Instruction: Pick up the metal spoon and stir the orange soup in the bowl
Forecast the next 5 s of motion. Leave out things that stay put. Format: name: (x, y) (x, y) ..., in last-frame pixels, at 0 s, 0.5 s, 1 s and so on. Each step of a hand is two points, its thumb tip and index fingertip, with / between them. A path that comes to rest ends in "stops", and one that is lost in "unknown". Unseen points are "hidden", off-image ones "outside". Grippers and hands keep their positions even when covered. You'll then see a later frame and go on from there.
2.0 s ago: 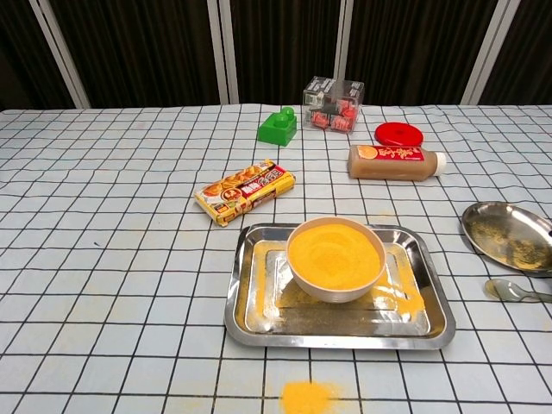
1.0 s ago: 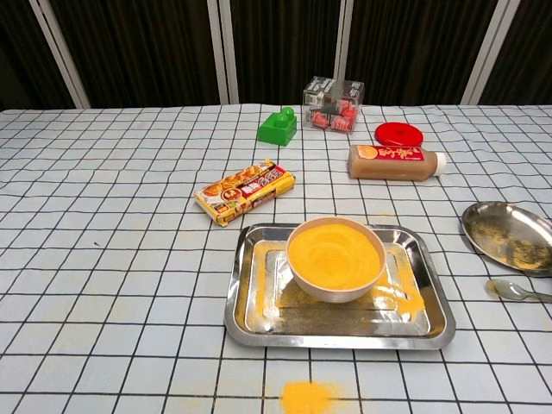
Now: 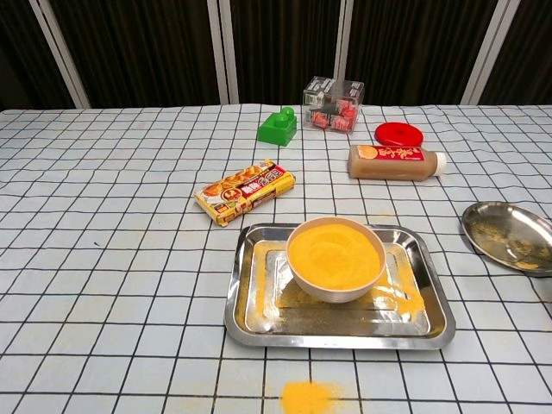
metal spoon: hidden (488, 220) (419, 224) (384, 248) (376, 251) (373, 251) (375, 254) (377, 257) stops
right robot hand: outside (521, 232)/(521, 221) (453, 230)/(452, 219) (415, 249)/(413, 239) (408, 249)/(401, 235) (412, 251)/(391, 215) (419, 265)/(395, 227) (423, 279)/(407, 254) (421, 273)/(405, 248) (407, 254)/(392, 231) (402, 260)/(391, 241)

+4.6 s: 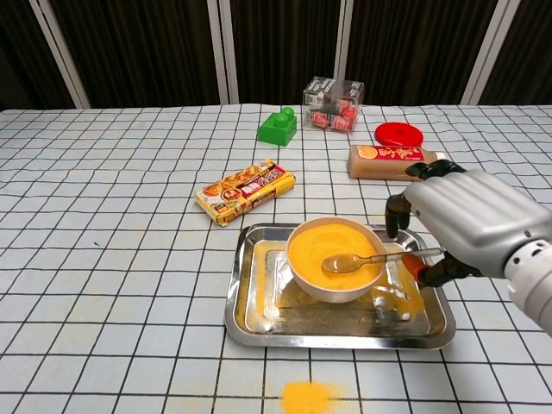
metal spoon: (377, 259) (377, 259) (377, 259) (377, 259) (377, 259) (377, 259) (380, 264) (378, 260) (377, 250) (376, 231) (388, 218)
right robot hand: (405, 257)/(392, 235) (402, 261)/(390, 243) (402, 266)/(392, 250) (402, 268)/(393, 253) (402, 264)/(394, 252) (403, 261)/(396, 253) (406, 260)/(398, 256) (406, 256)/(398, 251) (406, 248)/(398, 243) (407, 232)/(400, 225) (424, 212)/(417, 205)

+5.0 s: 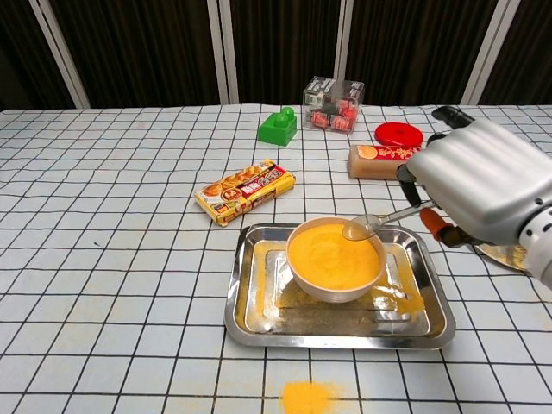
metal spoon: (388, 218) (384, 222) (374, 228) (365, 230) (380, 216) (374, 227) (369, 226) (367, 218) (359, 226) (364, 231) (377, 223)
right robot hand: (424, 212)/(417, 205) (415, 220)/(405, 211) (399, 230)/(388, 218) (383, 232)/(371, 218) (397, 212)/(387, 202) (388, 222)/(379, 212) (381, 215)/(373, 209) (380, 204)/(373, 199) (372, 213)/(365, 208) (378, 220)/(370, 213) (393, 213)/(385, 205)

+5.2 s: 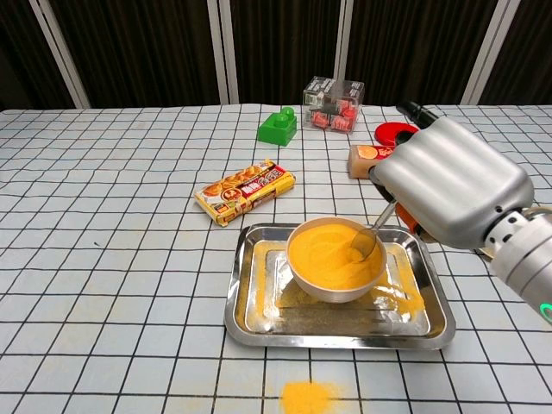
metal spoon: (383, 218) (363, 230) (380, 230) (387, 218) (391, 220) (375, 229) (375, 219) (377, 218) (405, 184) (497, 190) (531, 213)
right robot hand: (398, 207)/(391, 200) (378, 219)/(370, 213) (398, 218)/(390, 211) (405, 206)/(397, 200) (409, 210)/(401, 204) (386, 225)/(378, 219) (387, 209)/(379, 202) (388, 209)/(380, 201) (422, 169)/(414, 164) (517, 177)/(509, 172) (549, 207)/(546, 198)

